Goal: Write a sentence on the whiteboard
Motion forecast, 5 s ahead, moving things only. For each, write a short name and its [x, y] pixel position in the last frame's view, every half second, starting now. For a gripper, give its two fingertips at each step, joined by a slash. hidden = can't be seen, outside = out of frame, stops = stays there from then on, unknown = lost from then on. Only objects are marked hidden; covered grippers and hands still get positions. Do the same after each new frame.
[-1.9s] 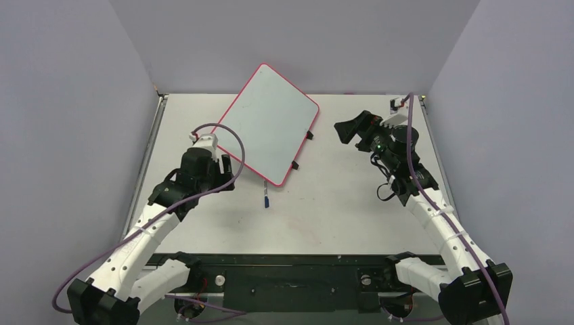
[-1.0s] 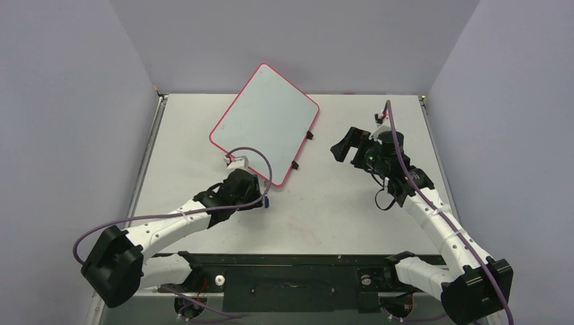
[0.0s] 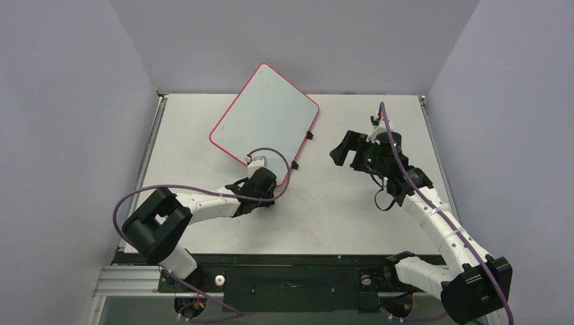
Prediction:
white marker: hidden hidden hidden [242, 183] [228, 174] [248, 169] [282, 183] [286, 187] [287, 187] [287, 185] [289, 177]
robot's left gripper: [265, 197]/[272, 197] [269, 196]/[272, 196] [255, 201]/[258, 201] [239, 202]/[242, 201] [223, 193]/[226, 192] [242, 186]/[245, 187] [269, 194]/[272, 196] [274, 193]/[276, 196] [277, 193]/[279, 196] [277, 193]/[279, 196] [267, 177]/[277, 189]
robot's right gripper: [331, 153]/[355, 157] [331, 155]/[355, 159] [326, 158]/[349, 161] [313, 159]/[336, 158] [302, 163]/[324, 159] [294, 169]/[312, 161] [289, 182]/[303, 170] [288, 187]/[299, 175] [282, 191]/[288, 184] [279, 186]/[280, 185] [283, 173]/[284, 172]

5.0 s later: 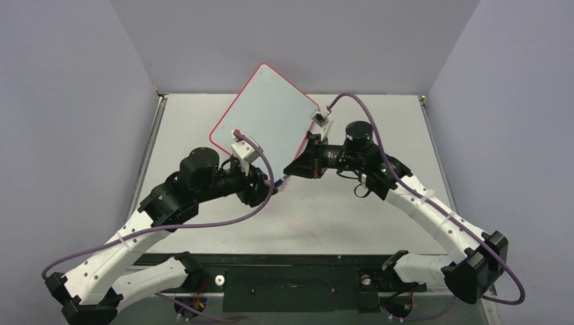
white marker: [289, 176] [295, 158] [298, 152] [300, 149] [302, 144] [300, 149] [298, 152] stops
blue marker cap: [278, 183] [281, 165] [282, 158] [283, 154] [277, 150] [276, 153] [275, 155] [274, 155] [273, 155] [271, 156] [263, 160]
robot's left gripper: [267, 176]/[277, 188] [277, 160]/[281, 169] [280, 155]/[281, 160] [283, 153]/[283, 155] [278, 148]/[279, 151] [274, 152]/[275, 155] [276, 155]/[276, 157] [274, 154]/[275, 157] [274, 154]/[274, 156] [271, 154]/[271, 156] [257, 151]/[258, 152]
robot's right gripper: [284, 170]/[285, 169] [293, 152]/[293, 151] [293, 144]/[293, 143] [294, 143]/[294, 142] [298, 152]/[301, 143] [296, 155]/[296, 148] [289, 155]/[289, 151] [287, 155]/[287, 151] [285, 155]/[285, 154] [285, 156]/[285, 155] [292, 152]/[292, 151]

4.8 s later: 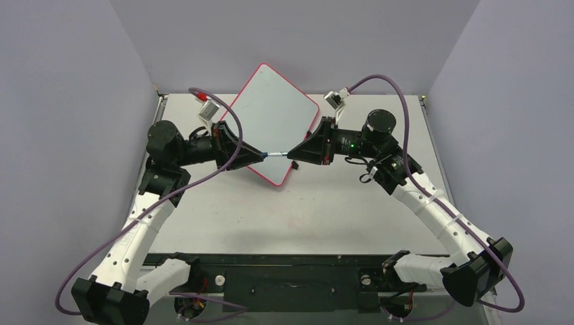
white marker: [289, 154] [305, 149] [319, 145] [324, 144] [330, 146] [332, 147] [333, 147] [335, 148] [336, 149] [338, 151] [339, 153]
blue marker cap: [264, 154] [263, 172] [262, 187] hidden hidden hidden [283, 213] stops
robot's left gripper: [263, 154]/[263, 156] [252, 158]/[254, 159] [263, 192]/[265, 193] [278, 203]/[281, 204] [281, 210]/[284, 211] [281, 208]/[286, 209] [278, 203]/[289, 207] [246, 155]/[269, 157] [205, 122]/[230, 116] [193, 101]/[214, 91] [209, 92]/[224, 84]
robot's right gripper: [288, 154]/[288, 153] [300, 147]/[301, 147] [313, 144]/[314, 144] [319, 143]/[321, 143] [324, 145]/[326, 145] [327, 144]/[329, 144] [328, 146]/[330, 145] [329, 145]/[331, 145] [330, 147]/[332, 147] [331, 150]/[333, 149] [332, 152]/[334, 152]

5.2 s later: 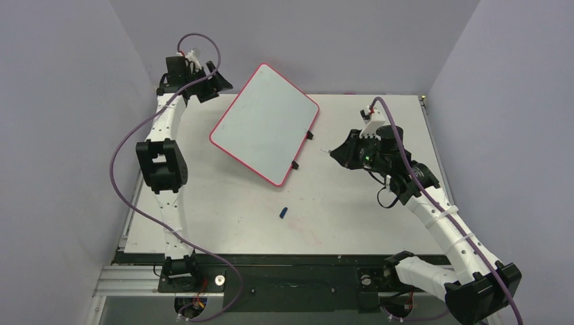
red-framed whiteboard: [267, 124] [267, 124] [270, 124] [278, 128] [302, 145] [314, 158] stops
robot's left gripper: [218, 95]/[232, 87] [248, 93]/[260, 88] [256, 92]/[262, 89] [271, 93]/[276, 92] [305, 106]/[311, 107] [321, 118]/[327, 119] [301, 104]/[312, 106] [272, 100]/[284, 100] [267, 109]/[277, 107] [274, 115]/[282, 113] [277, 118]/[283, 117]

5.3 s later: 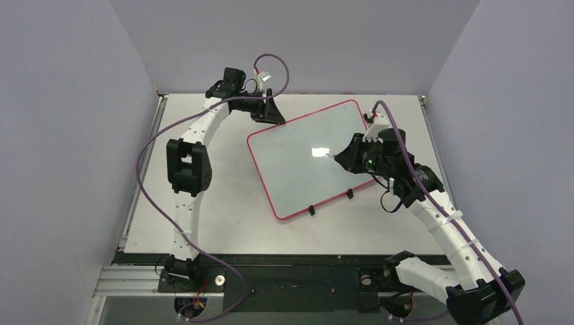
white marker: [343, 160] [342, 159] [339, 158] [319, 157] [305, 156] hidden hidden hidden [283, 159] [281, 158] hidden
robot's left gripper: [279, 123]/[285, 122] [282, 127]/[286, 127] [287, 134]/[288, 134] stops
robot's right gripper: [337, 157]/[339, 157] [337, 157]/[339, 157] [333, 155]/[335, 155] [314, 156]/[316, 156] [287, 156]/[289, 155] [271, 156]/[274, 155] [270, 155]/[272, 154] [270, 157]/[272, 156] [278, 166]/[280, 165] [274, 159]/[276, 158] [272, 155]/[274, 155]

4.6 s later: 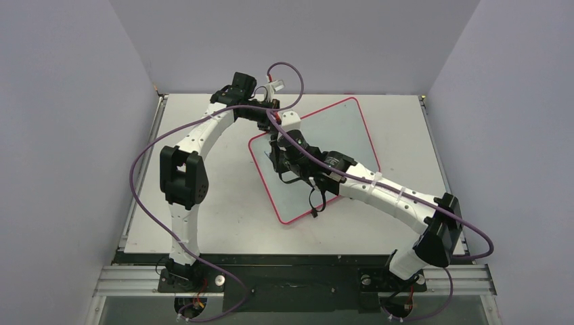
white marker: [280, 157] hidden hidden [283, 150] [283, 157] [284, 158] [288, 161] [288, 163] [287, 165] [294, 161] [304, 155]
robot's right gripper: [272, 156]/[274, 155] [272, 155]/[274, 154] [271, 154]/[273, 153] [275, 149]/[277, 148] [275, 159]/[277, 158] [275, 159]/[278, 159] [280, 160]/[283, 159] [281, 163]/[284, 163] [279, 167]/[281, 166] [282, 161]/[284, 160] [296, 154]/[298, 154]

